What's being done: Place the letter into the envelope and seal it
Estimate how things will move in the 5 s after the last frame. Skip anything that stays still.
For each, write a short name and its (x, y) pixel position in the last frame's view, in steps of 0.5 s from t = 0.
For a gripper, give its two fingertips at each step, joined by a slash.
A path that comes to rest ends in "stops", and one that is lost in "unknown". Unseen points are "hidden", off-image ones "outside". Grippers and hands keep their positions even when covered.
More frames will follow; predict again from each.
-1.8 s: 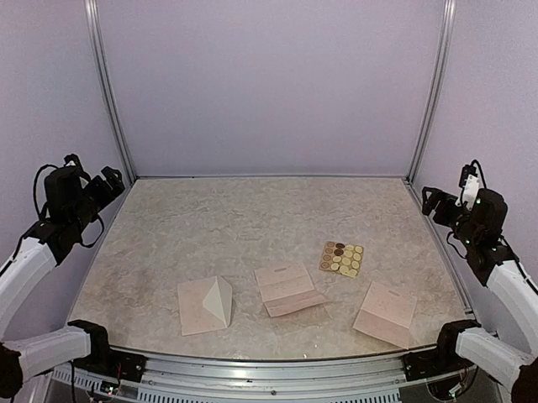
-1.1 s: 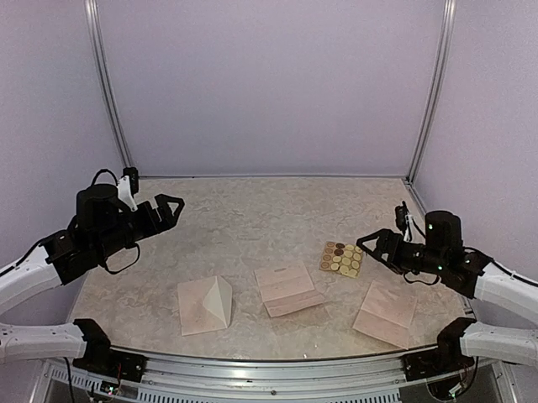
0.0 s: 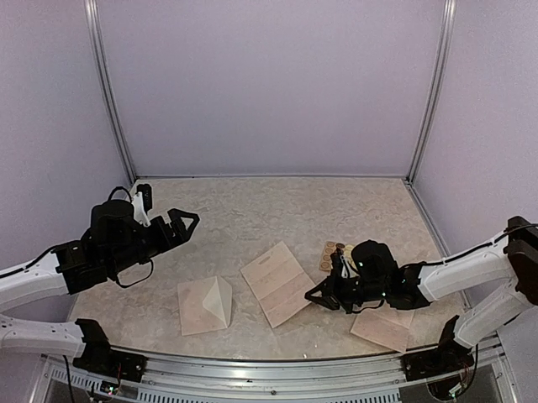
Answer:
folded pink and cream letter: (278, 285) (283, 246) (273, 239) (270, 248) (270, 251) (264, 241) (259, 231) (268, 239) (267, 243) (259, 237) (258, 220)
left gripper: (176, 210)/(198, 217) (206, 214)/(216, 218) (226, 225)/(229, 228) (238, 234)/(239, 237) (241, 234)/(241, 238) (237, 229)/(237, 233) (232, 224)/(232, 228) (237, 225)/(237, 230) (244, 228)/(244, 233) (241, 227)/(248, 239) (230, 216)/(248, 241)
right gripper: (305, 295)/(306, 297) (295, 244)/(295, 247) (293, 239)/(294, 244) (299, 251)/(301, 256) (303, 254)/(305, 259) (319, 229)/(324, 236) (334, 200)/(344, 210) (318, 215)/(326, 233) (307, 217)/(307, 244) (292, 215)/(288, 233) (283, 207)/(283, 212)

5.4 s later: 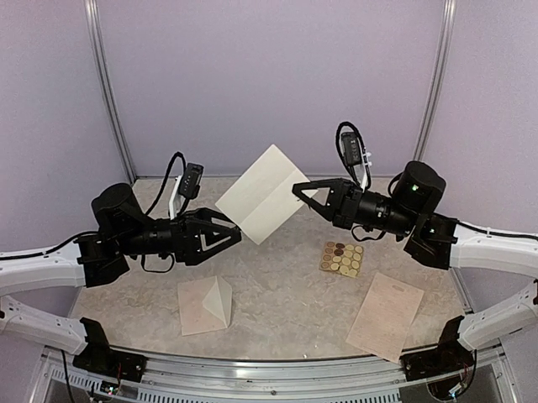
folded pink and cream letter: (266, 194) (265, 188) (273, 222) (277, 277) (280, 297) (281, 282) (281, 279) (282, 287) (284, 283) (291, 265) (303, 250)
left gripper: (236, 223)/(241, 238) (248, 215)/(249, 219) (256, 238)/(256, 243) (256, 284)/(255, 288) (258, 302)/(256, 307) (260, 295)/(257, 300) (263, 291)/(260, 296) (266, 293)/(263, 298) (261, 293)/(258, 298) (247, 285)/(247, 290) (239, 280)/(241, 286)
right gripper: (293, 186)/(293, 191) (296, 181)/(295, 186) (317, 196)/(308, 209) (304, 244)/(299, 260) (292, 273)/(293, 282) (290, 265)/(293, 271) (285, 267)/(288, 272) (277, 281)/(279, 286) (276, 284)/(279, 289) (285, 262)/(287, 266) (298, 245)/(298, 250)

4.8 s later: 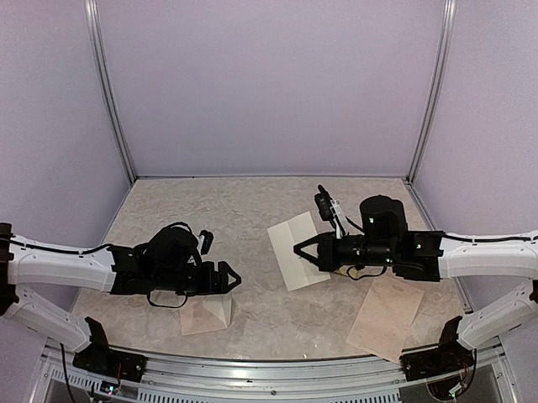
folded pink and cream letter: (298, 251) (308, 248) (312, 245) (319, 244) (328, 244) (311, 261) (301, 278) (301, 290) (300, 291) (297, 288) (297, 286)
pink envelope: (204, 306) (204, 306) (205, 303) (232, 296) (270, 288) (271, 288) (270, 288) (268, 288) (271, 287) (271, 285) (273, 281)
left gripper: (238, 276)/(240, 281) (241, 285)/(241, 293) (237, 287)/(237, 294) (258, 276)/(259, 283) (289, 261)/(292, 267) (256, 267)/(258, 272) (258, 272)/(259, 276) (259, 278)/(259, 281) (257, 278)/(258, 281) (256, 279)/(256, 283) (257, 271)/(257, 274)
right gripper: (294, 247)/(294, 251) (304, 244)/(304, 248) (308, 241)/(308, 245) (315, 239)/(315, 244) (324, 238)/(324, 243) (308, 256)/(308, 260) (300, 272)/(299, 276) (305, 283)/(304, 287) (306, 283)/(305, 288) (303, 280)/(303, 285) (303, 279)/(303, 283)

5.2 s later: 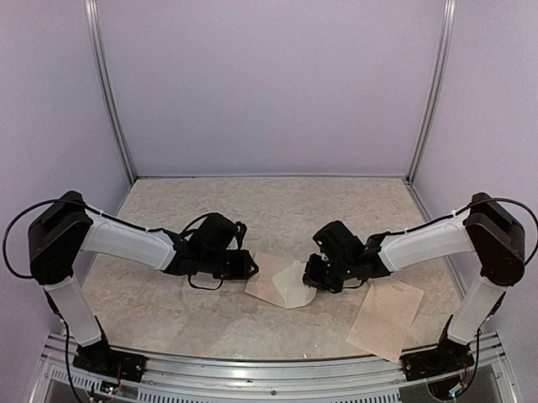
folded pink and cream letter: (297, 285) (301, 287) (299, 284) (296, 279) (293, 277) (291, 275) (293, 270) (298, 253) (295, 245) (292, 265) (292, 267)
right gripper: (303, 278)/(303, 282) (305, 280)/(304, 284) (303, 276)/(303, 281) (300, 272)/(300, 276) (298, 269)/(298, 273) (296, 266)/(296, 271) (297, 260)/(297, 265) (300, 243)/(300, 248) (295, 237)/(295, 241) (293, 254)/(294, 258) (293, 256)/(294, 260)

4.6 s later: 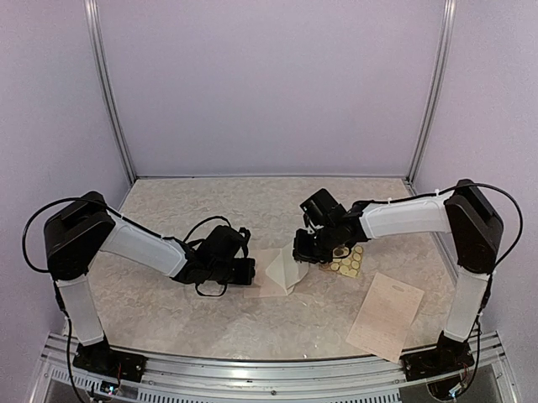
folded pink and cream letter: (293, 265) (292, 267) (292, 267) (294, 266) (291, 266) (288, 267) (287, 269) (286, 271) (285, 273) (284, 275) (282, 277)
right gripper: (293, 254)/(294, 259) (293, 256)/(294, 261) (293, 256)/(293, 260) (294, 256)/(295, 260) (291, 256)/(292, 260) (289, 256)/(290, 261) (288, 260)/(289, 264) (288, 263)/(289, 267) (288, 267)/(288, 271) (288, 270)/(289, 274) (287, 272)/(288, 276)

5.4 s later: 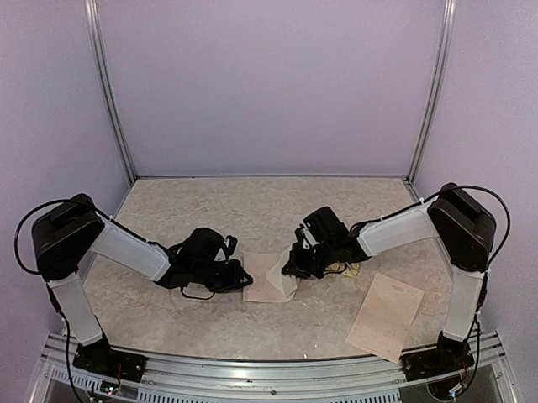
folded pink and cream letter: (279, 276) (280, 277) (281, 278) (279, 280) (278, 280) (277, 282) (277, 283) (275, 284) (273, 283) stops
right gripper: (282, 269)/(282, 274) (286, 273)/(287, 277) (291, 274)/(291, 278) (285, 277)/(286, 280) (282, 276)/(284, 280) (285, 279)/(286, 283) (287, 284)/(288, 288) (287, 288)/(288, 292) (283, 289)/(284, 293) (278, 290)/(279, 294) (277, 290)/(278, 294)

